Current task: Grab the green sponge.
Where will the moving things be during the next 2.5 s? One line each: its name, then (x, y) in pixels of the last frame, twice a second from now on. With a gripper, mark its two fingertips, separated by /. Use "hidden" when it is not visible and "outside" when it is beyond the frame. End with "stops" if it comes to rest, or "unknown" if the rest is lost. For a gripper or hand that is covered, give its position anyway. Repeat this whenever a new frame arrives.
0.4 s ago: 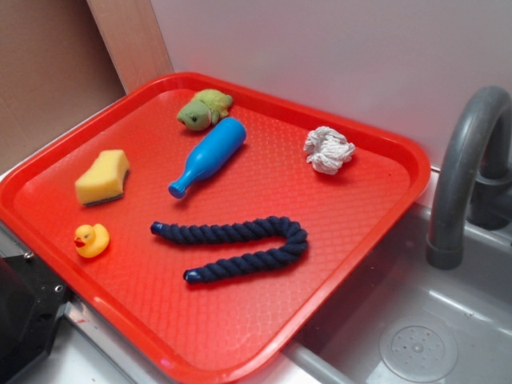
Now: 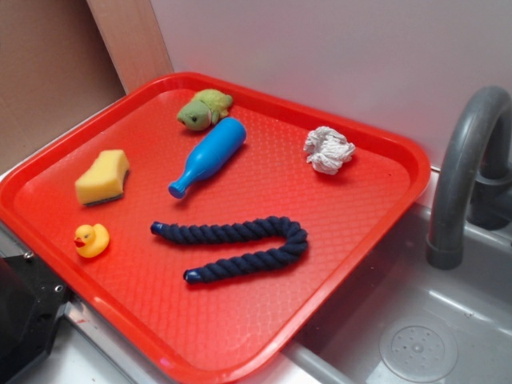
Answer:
yellow sponge with green pad: (102, 178) (102, 178) (103, 175) (104, 170) (105, 164) (106, 160)
robot's right gripper: outside (50, 58)/(103, 45) (66, 107)/(119, 102) (77, 155)/(128, 155) (98, 186)/(133, 187) (114, 141)/(139, 146)

